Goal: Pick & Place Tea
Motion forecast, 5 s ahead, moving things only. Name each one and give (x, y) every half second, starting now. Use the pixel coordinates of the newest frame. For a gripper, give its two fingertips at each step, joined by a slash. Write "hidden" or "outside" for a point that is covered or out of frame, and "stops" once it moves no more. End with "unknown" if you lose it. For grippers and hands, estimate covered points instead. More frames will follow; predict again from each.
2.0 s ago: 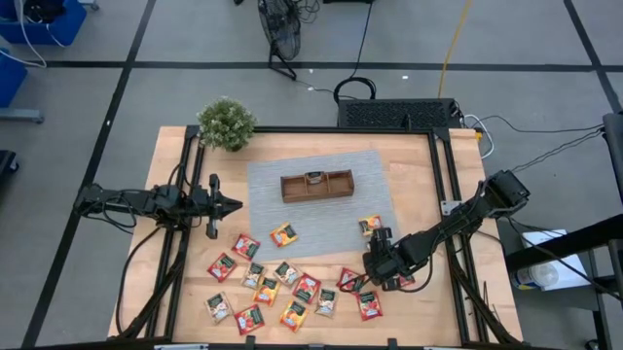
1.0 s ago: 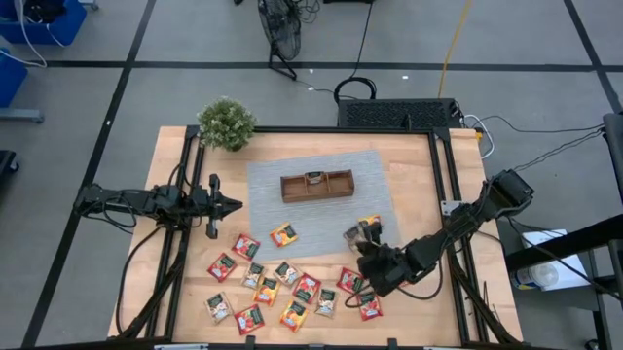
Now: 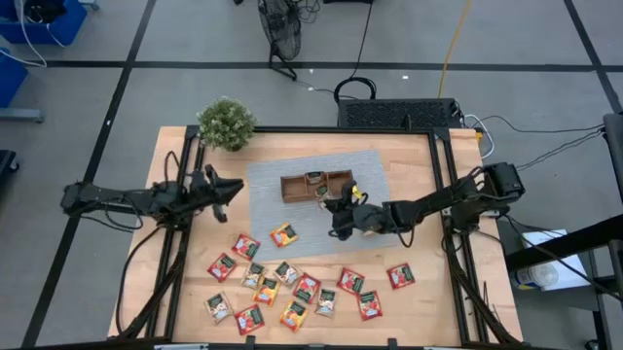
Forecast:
grey tea packet: (323, 195) (313, 184) (313, 183) (311, 182) (309, 180) (307, 174) hidden hidden (313, 179) stops
robot's left gripper: (245, 180)/(246, 184) (289, 170)/(293, 183) (304, 166)/(310, 177) (305, 171)/(311, 180) (306, 171)/(310, 177) (304, 166)/(304, 166) (317, 178)/(317, 178) (318, 177)/(318, 177) (317, 179)/(317, 179) (315, 172)/(315, 174) (317, 166)/(317, 173)
robot's right gripper: (323, 202)/(323, 201) (313, 191)/(313, 190) (313, 189)/(313, 188) (311, 188)/(311, 187) (310, 189)/(310, 189) (309, 191)/(311, 187) (335, 184)/(338, 179) (353, 181)/(356, 176) stops

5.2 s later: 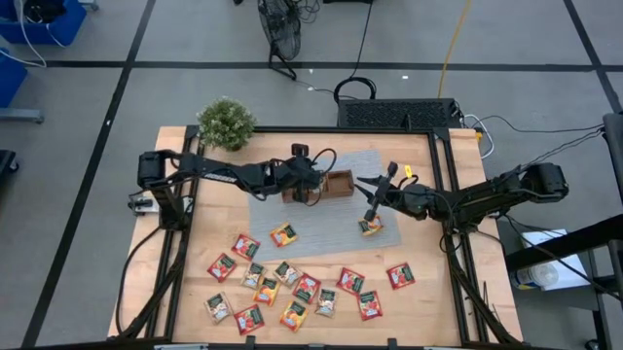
robot's left gripper: (317, 162)/(317, 170) (321, 179)/(321, 179) (320, 188)/(320, 188) (317, 189)/(317, 189) (315, 191)/(315, 191) (315, 186)/(315, 186) (316, 181)/(316, 182) (315, 179)/(315, 180) (317, 184)/(317, 186) (318, 196)/(318, 198) (299, 221)/(298, 225)

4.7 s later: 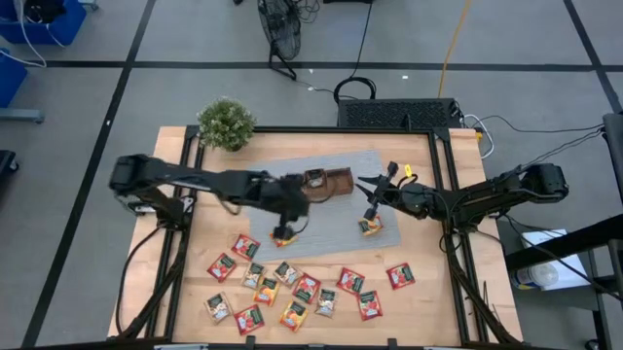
grey tea packet: (326, 302) (326, 302) (326, 302) (326, 302) (325, 302) (318, 299) (308, 298) stops
robot's left gripper: (307, 214)/(307, 216) (291, 215)/(290, 223) (280, 201)/(280, 209) (281, 204)/(281, 211) (280, 204)/(281, 211) (280, 202)/(280, 209) (279, 203)/(280, 210) (279, 205)/(280, 211) (288, 251)/(288, 259) (289, 265)/(291, 275) (281, 262)/(283, 275)
robot's right gripper: (354, 181)/(357, 177) (347, 208)/(347, 203) (343, 281)/(337, 270) (337, 307)/(328, 296) (336, 319)/(327, 307) (328, 307)/(321, 298) (322, 296)/(322, 296) (309, 310)/(308, 309) (321, 290)/(319, 287) (346, 257)/(345, 253) (359, 247)/(358, 242)

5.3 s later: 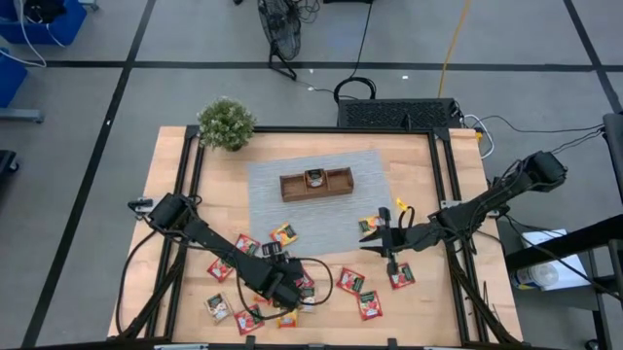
robot's left gripper: (284, 264)/(286, 276) (285, 263)/(287, 274) (282, 271)/(282, 272) (311, 209)/(311, 210) (317, 179)/(317, 180) (316, 178)/(316, 182) (315, 176)/(317, 187) (320, 165)/(323, 177) (321, 185)/(322, 186) stops

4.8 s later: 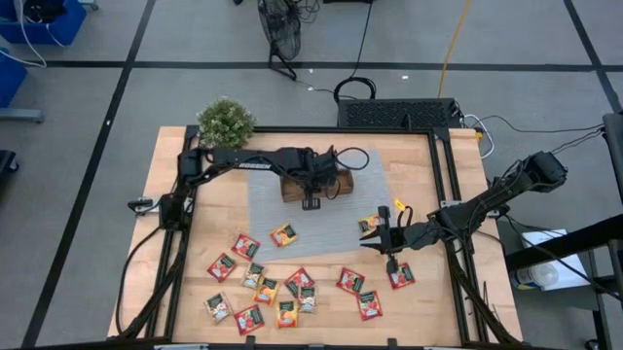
robot's left gripper: (318, 186)/(318, 186) (315, 190)/(315, 190) (312, 181)/(312, 181) (312, 176)/(312, 176) (312, 173)/(312, 173) (316, 174)/(316, 175) (319, 180)/(319, 181) (317, 184)/(317, 184) (316, 183)/(316, 183) (314, 180)/(314, 180) (309, 177)/(309, 178)

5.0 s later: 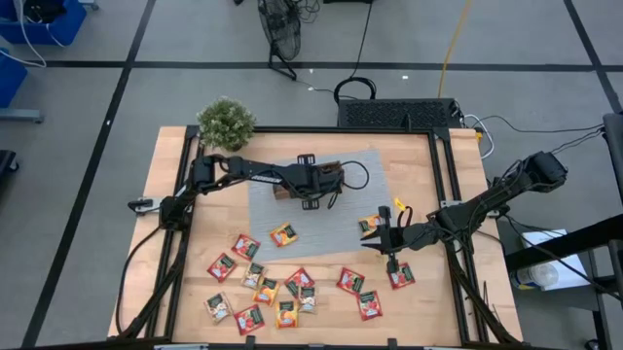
robot's left gripper: (309, 177)/(309, 178) (314, 181)/(314, 183) (318, 183)/(318, 185) (322, 186)/(322, 187) (308, 210)/(308, 212) (251, 248)/(255, 255) (250, 268)/(263, 277) (248, 275)/(262, 282) (243, 279)/(257, 286) (249, 283)/(253, 285) (272, 271)/(272, 272)

